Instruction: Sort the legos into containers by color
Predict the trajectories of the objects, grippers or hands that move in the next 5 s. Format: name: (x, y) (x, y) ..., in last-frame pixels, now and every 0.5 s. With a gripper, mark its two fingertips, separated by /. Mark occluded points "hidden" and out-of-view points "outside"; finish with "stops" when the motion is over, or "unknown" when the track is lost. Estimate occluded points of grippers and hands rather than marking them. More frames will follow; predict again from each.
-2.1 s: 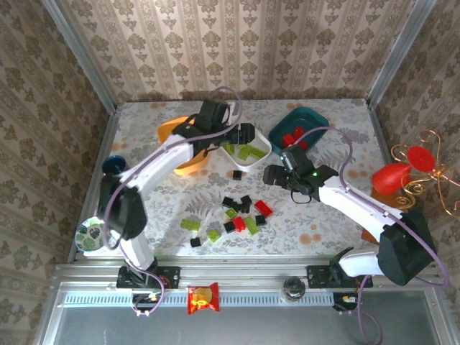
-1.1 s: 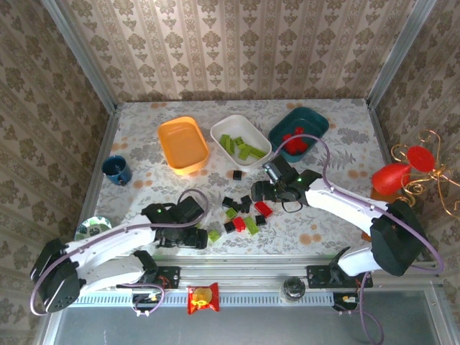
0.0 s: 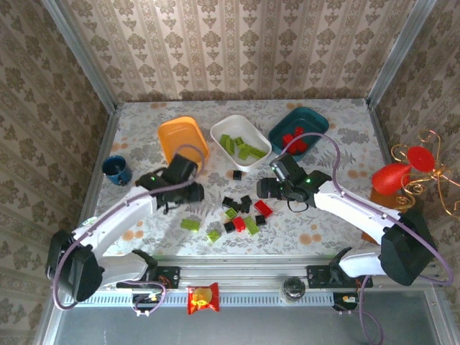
small black lego brick: (227, 202) (227, 202) (227, 202) hidden hidden hidden hidden hidden (180, 152) stops
robot's left gripper: (191, 196)/(200, 195) (184, 141)/(191, 139) (182, 134)/(201, 129) (176, 165)/(201, 163) (164, 180)/(188, 175) (161, 182)/(185, 176) (156, 190)/(180, 182) (157, 196)/(181, 189) (178, 217)/(202, 217) (181, 222)/(202, 226) (182, 224)/(200, 226)
robot's right gripper: (262, 189)/(283, 190) (264, 193)/(286, 194) (253, 199)/(273, 197) (218, 201)/(235, 193) (222, 205)/(234, 196) (222, 202)/(228, 197) (190, 151)/(197, 148) (179, 141)/(197, 138) (199, 153)/(218, 150) (215, 162)/(234, 160) (219, 161)/(238, 159)

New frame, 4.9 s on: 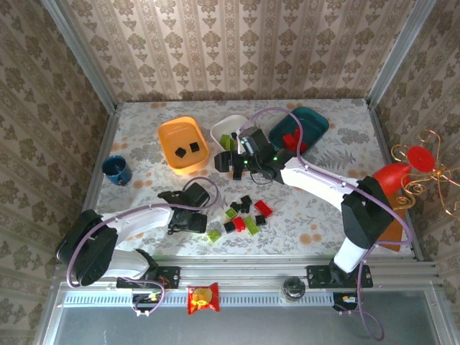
robot's left gripper: (181, 224)/(200, 226) (184, 223)/(199, 226) (203, 175)/(218, 177) (231, 135)/(244, 136) (232, 127)/(252, 128) (203, 163)/(226, 166) (185, 184)/(209, 186) (183, 186)/(206, 187) (179, 187)/(204, 188) (165, 195)/(191, 193) (164, 200)/(189, 198)
robot's right gripper: (218, 161)/(237, 159) (222, 159)/(242, 157) (244, 164)/(264, 164) (255, 171)/(275, 172) (251, 191)/(272, 191) (238, 190)/(258, 189) (231, 181)/(248, 181) (232, 177)/(244, 178) (236, 181)/(243, 181) (193, 155)/(200, 154) (180, 147)/(196, 145)

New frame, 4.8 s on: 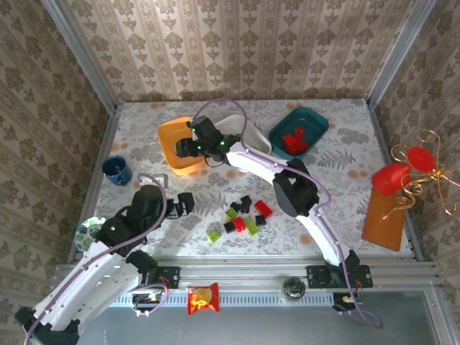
small green lego brick: (213, 235) (213, 235) hidden hidden hidden hidden hidden hidden hidden (249, 147) (249, 147)
robot's left gripper: (163, 198)/(188, 196) (175, 205)/(198, 204) (200, 229)/(218, 235) (208, 232)/(221, 238) (209, 232)/(218, 237) (211, 228)/(217, 232) (225, 155)/(232, 157) (238, 136)/(248, 139) (240, 118)/(262, 123) (210, 163)/(234, 169) (199, 174)/(223, 178)
robot's right gripper: (180, 148)/(193, 146) (195, 152)/(212, 150) (233, 183)/(250, 182) (243, 180)/(260, 180) (250, 175)/(267, 177) (251, 175)/(269, 176) (257, 175)/(274, 178) (263, 185)/(281, 188) (257, 205)/(276, 205) (256, 207)/(274, 205) (261, 207)/(272, 206)

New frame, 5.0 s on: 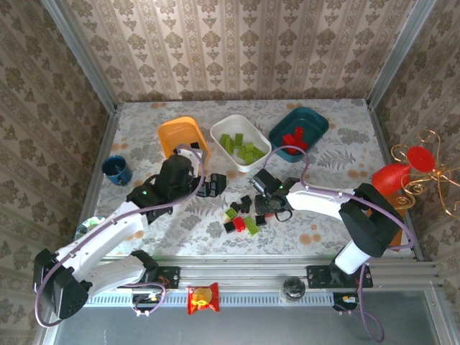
long red lego brick: (265, 209) hidden hidden hidden (313, 131) stops
robot's left gripper: (199, 174)/(223, 178) (197, 180)/(221, 184) (195, 188)/(219, 190) (196, 192)/(219, 195) (203, 200)/(224, 203) (223, 200)/(239, 207) (227, 203)/(240, 210) (230, 205)/(237, 208) (202, 164)/(210, 165) (178, 141)/(185, 141) (171, 142)/(188, 139)
robot's right gripper: (261, 207)/(272, 206) (273, 185)/(280, 185) (285, 135)/(292, 137) (297, 124)/(309, 129) (288, 132)/(305, 139) (280, 155)/(297, 160) (281, 153)/(299, 159) (281, 154)/(299, 159) (282, 153)/(300, 159) (284, 157)/(302, 163) (272, 169)/(291, 174)

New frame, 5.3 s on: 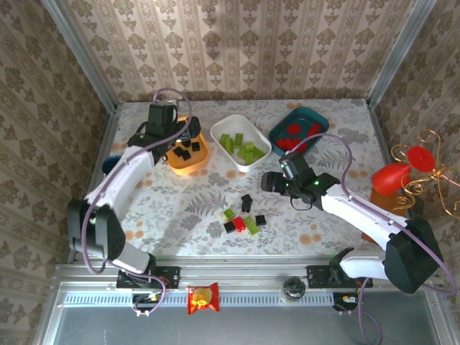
small black lego brick: (246, 207) hidden hidden hidden hidden (193, 161) (193, 161) (193, 162) (193, 162) (193, 162) hidden
robot's left gripper: (174, 128)/(195, 124) (188, 173)/(213, 175) (178, 195)/(202, 195) (177, 195)/(201, 194) (163, 196)/(189, 194) (161, 202)/(187, 200) (175, 190)/(200, 190) (221, 190)/(241, 197) (237, 197)/(252, 205) (240, 197)/(249, 203) (222, 183)/(229, 186)
robot's right gripper: (265, 182)/(285, 185) (244, 204)/(263, 203) (240, 207)/(254, 206) (242, 204)/(249, 204) (209, 160)/(216, 159) (185, 145)/(200, 145) (203, 151)/(220, 151) (259, 182)/(277, 184) (275, 183)/(294, 188) (279, 183)/(297, 188) (279, 183)/(298, 188)

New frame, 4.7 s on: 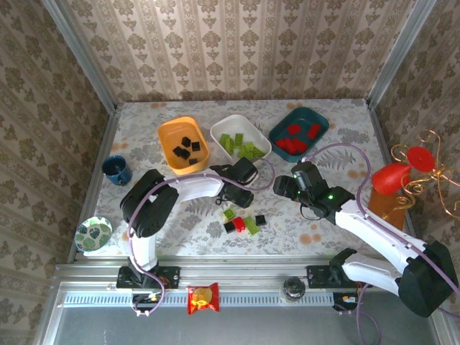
long green lego brick: (251, 225) (251, 225) (251, 225) (251, 225) (251, 225) (253, 220) (255, 217) (254, 219) (260, 219) stops
robot's left gripper: (240, 197)/(247, 201) (193, 159)/(202, 160) (172, 143)/(185, 142) (175, 132)/(197, 128) (189, 171)/(214, 172) (186, 182)/(210, 183) (184, 188)/(208, 188) stops
robot's right gripper: (279, 183)/(298, 188) (279, 183)/(297, 188) (277, 185)/(296, 190) (266, 196)/(284, 199) (253, 219)/(270, 217) (259, 219)/(268, 218) (252, 200)/(259, 199) (257, 215)/(270, 213) (264, 217)/(279, 215) (269, 215)/(281, 215) (273, 216)/(287, 216)

